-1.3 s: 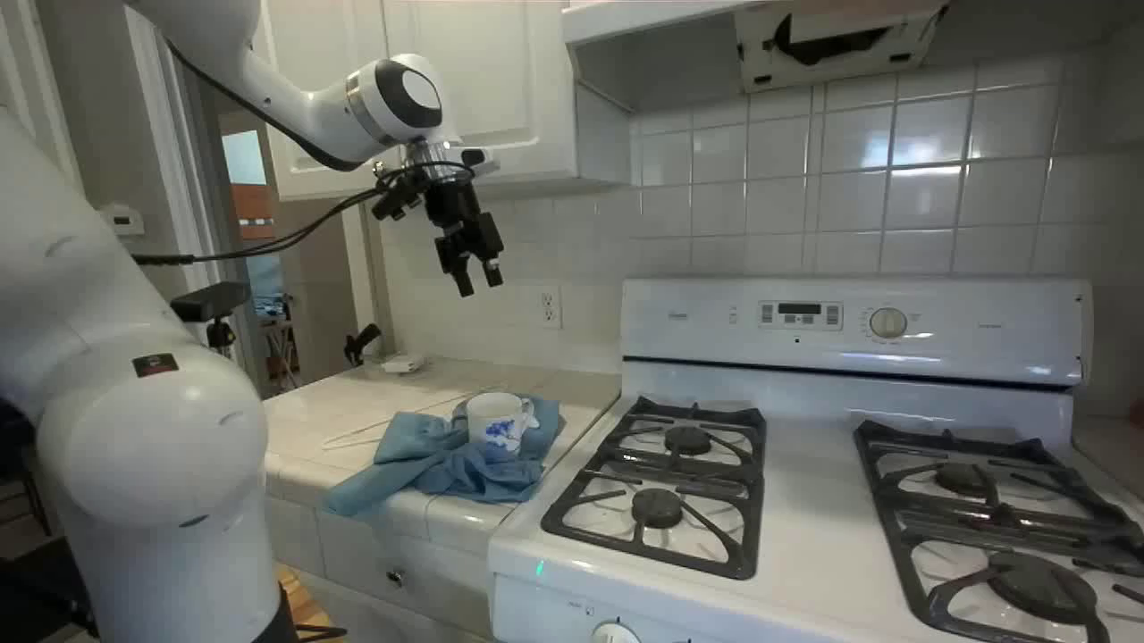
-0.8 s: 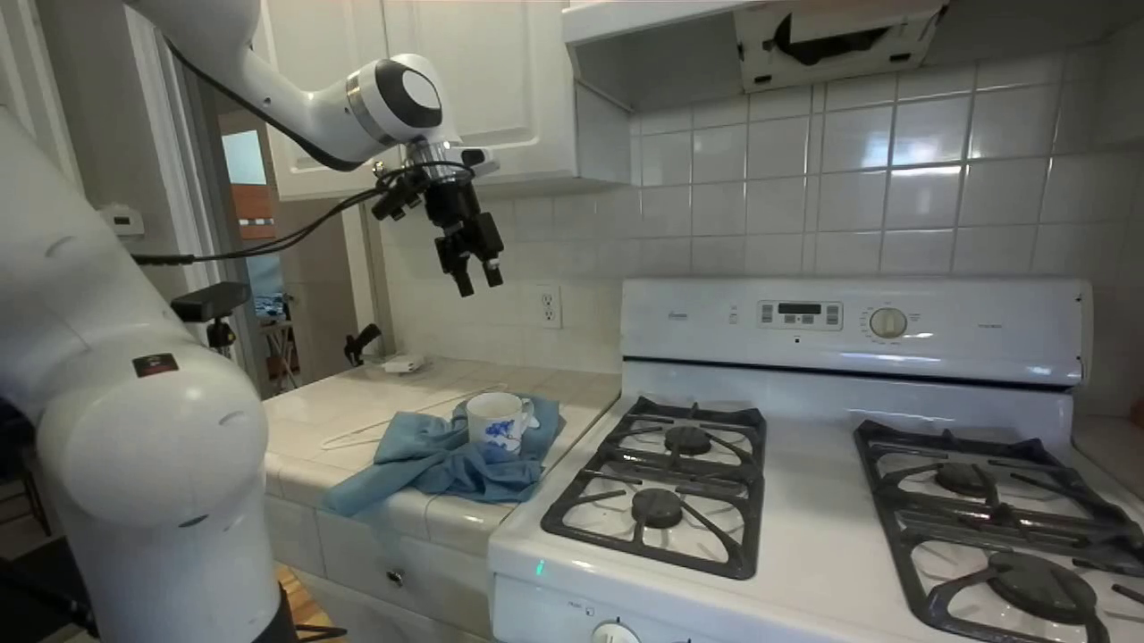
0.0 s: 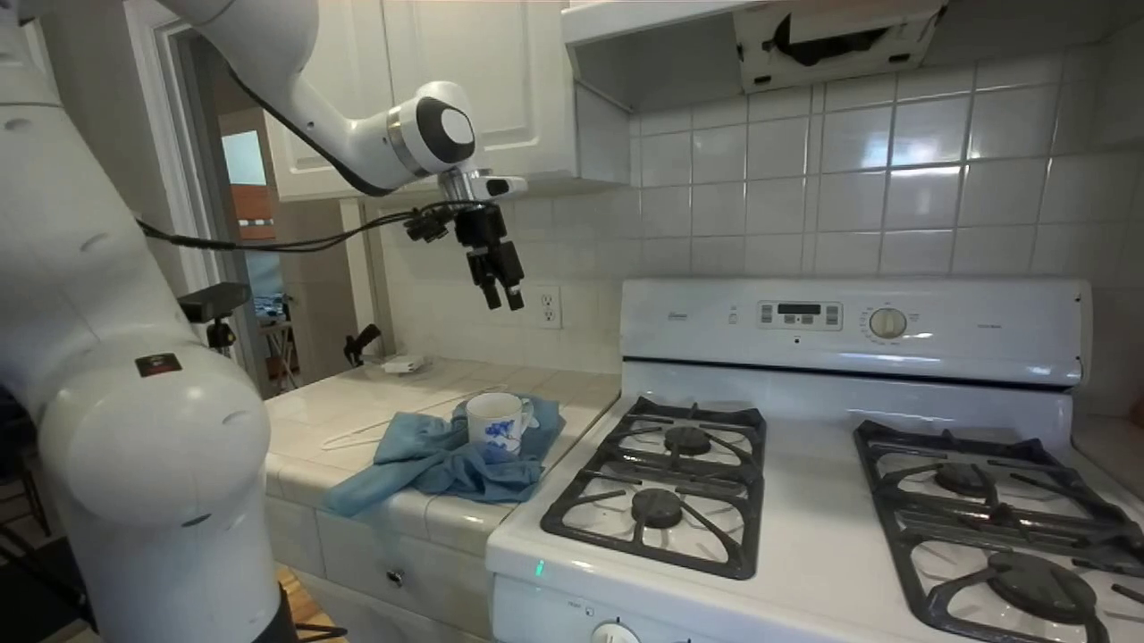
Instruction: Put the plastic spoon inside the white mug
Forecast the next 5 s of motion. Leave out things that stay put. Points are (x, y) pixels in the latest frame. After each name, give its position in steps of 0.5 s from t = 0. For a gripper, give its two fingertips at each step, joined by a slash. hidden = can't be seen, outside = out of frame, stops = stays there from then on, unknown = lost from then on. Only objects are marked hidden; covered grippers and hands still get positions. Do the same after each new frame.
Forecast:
gripper: (518, 308)/(498, 307) (500, 345)/(494, 338) (495, 359)/(501, 350) (495, 358)/(500, 349) (495, 358)/(500, 349) (495, 358)/(500, 350) (487, 363)/(501, 353) (476, 370)/(496, 358) (476, 372)/(496, 359) (476, 378)/(497, 362) (471, 387)/(495, 369)

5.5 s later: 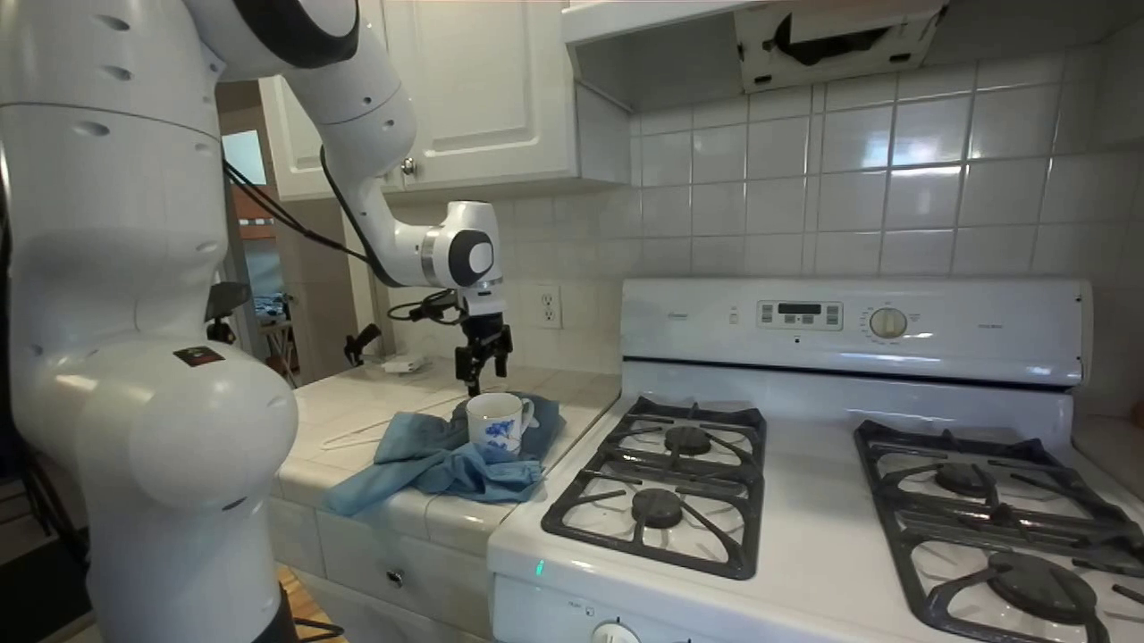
white plastic spoon: hidden hidden hidden hidden hidden (517, 411) (511, 393) (495, 359) (482, 336) (486, 327) (489, 318)
gripper: (476, 395)/(500, 376) (482, 401)/(502, 385) (483, 402)/(496, 391) (487, 402)/(500, 391) (485, 405)/(494, 396) (485, 405)/(486, 404) (479, 394)/(480, 393) (461, 362)/(463, 361) (440, 327)/(442, 326) (433, 313)/(435, 312) (450, 305)/(452, 303)

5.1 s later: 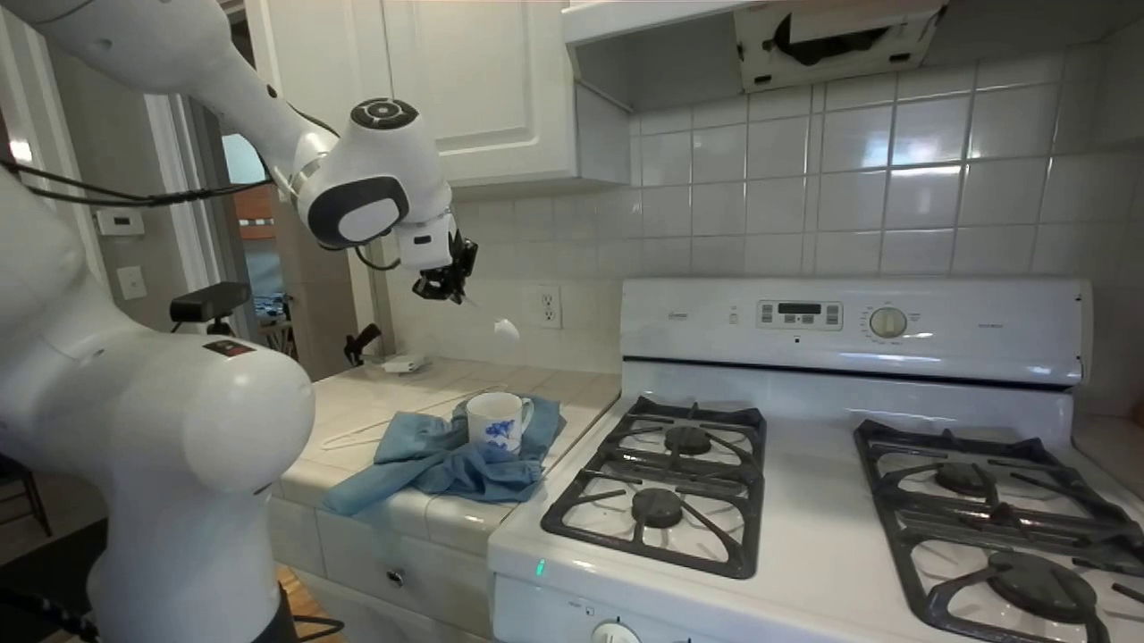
white plastic spoon: (490, 316) (484, 331) (480, 349) (479, 372) (490, 390) (501, 407) stops
gripper: (457, 301)/(459, 299) (453, 302)/(456, 300) (454, 315)/(457, 314) (458, 340)/(460, 338) (460, 358)/(463, 356) (455, 367)/(471, 357) (416, 375)/(455, 351) (397, 413)/(438, 389) (419, 413)/(459, 392) (388, 343)/(432, 328) (375, 316)/(422, 307)

